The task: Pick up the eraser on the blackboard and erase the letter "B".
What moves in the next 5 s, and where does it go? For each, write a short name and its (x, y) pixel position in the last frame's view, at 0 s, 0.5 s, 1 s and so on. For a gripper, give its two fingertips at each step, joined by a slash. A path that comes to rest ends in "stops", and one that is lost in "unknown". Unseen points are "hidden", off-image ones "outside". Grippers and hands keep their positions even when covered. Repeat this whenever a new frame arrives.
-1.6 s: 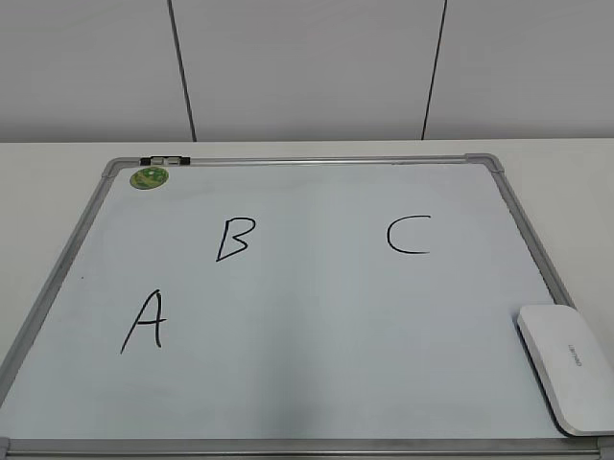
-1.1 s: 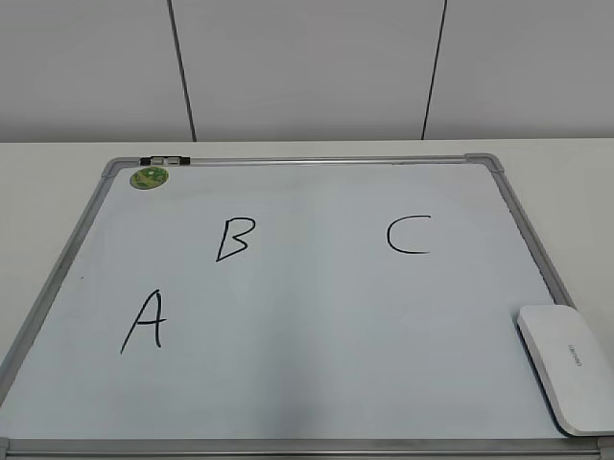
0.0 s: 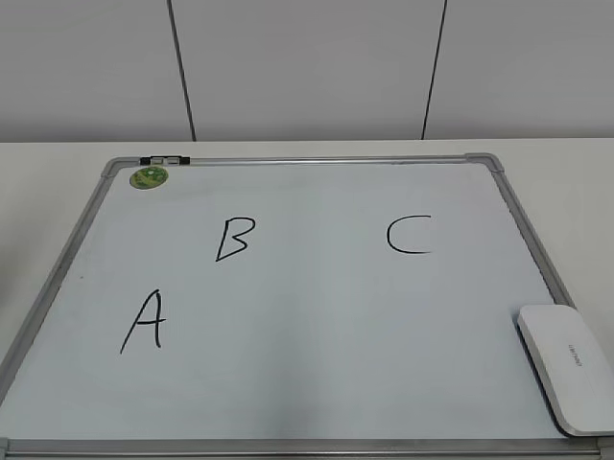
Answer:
left gripper: outside outside (50, 264)/(8, 263) (57, 271)/(28, 271) (61, 282)/(36, 281) (57, 284)/(38, 284) (54, 285)/(39, 285) stops

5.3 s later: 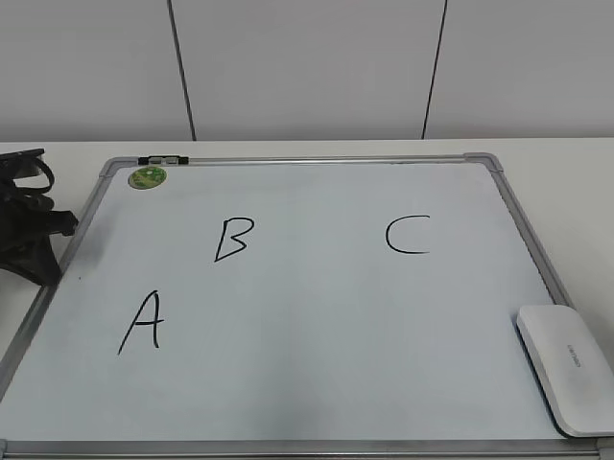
white board eraser: (568, 369) (568, 369) (568, 369) (568, 369) (568, 369) (568, 369) (575, 353) (572, 296) (469, 228) (350, 191) (273, 201)
right gripper: outside (598, 346)/(612, 345) (558, 363)/(612, 360) (544, 372)/(612, 368) (537, 376)/(612, 371) (537, 376)/(612, 371) (542, 361)/(612, 352) (540, 302)/(612, 288) (439, 236)/(508, 217) (321, 200)/(383, 177) (248, 209)/(303, 184)

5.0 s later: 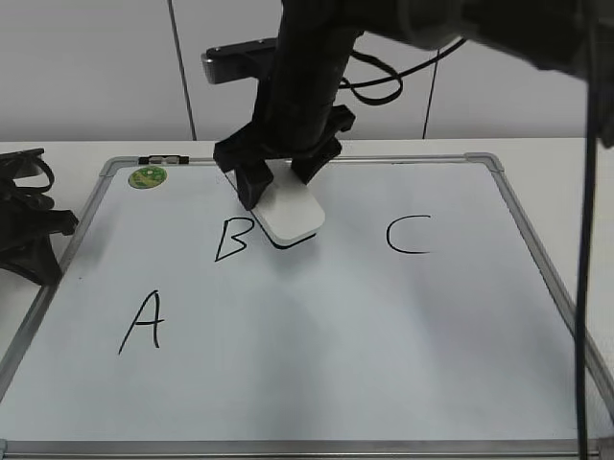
white board eraser: (273, 201) (267, 227) (264, 231) (255, 234) (228, 249) (204, 268) (252, 236) (281, 227) (306, 186) (376, 88) (504, 127)
right gripper: (248, 209)/(303, 184) (242, 232)/(293, 208) (239, 235)/(288, 211) (230, 239)/(278, 216) (201, 257)/(249, 231) (174, 277)/(223, 248) (228, 242)/(275, 218) (258, 236)/(305, 211) (282, 197)/(331, 171) (347, 100)/(406, 70) (469, 140)/(535, 111)

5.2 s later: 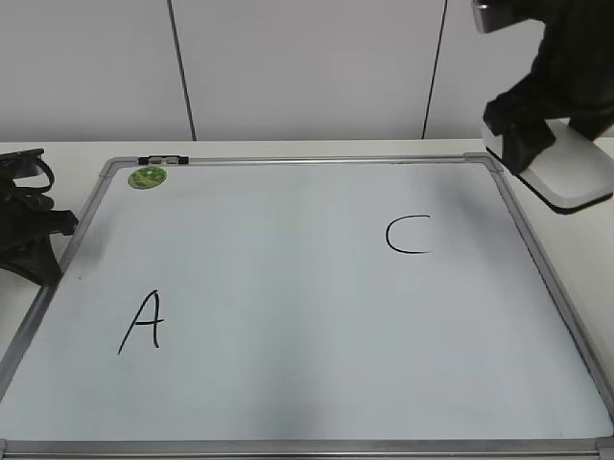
white board eraser: (551, 161) (544, 195) (536, 230) (528, 249) (520, 258) stops
left gripper: (53, 286)/(42, 286) (53, 286)/(42, 286) (53, 286)/(42, 286) (53, 286)/(42, 286) (53, 286)/(42, 286) (53, 285)/(42, 285) (55, 281)/(43, 282) (64, 244)/(37, 248) (55, 217)/(21, 222) (30, 155)/(0, 159) outside
right gripper: (514, 173)/(581, 146) (510, 202)/(575, 184) (505, 231)/(569, 222) (499, 249)/(562, 245) (491, 261)/(554, 257) (490, 247)/(550, 246) (496, 216)/(556, 214) (502, 218)/(564, 216) (531, 194)/(596, 191) (581, 166)/(612, 165) outside

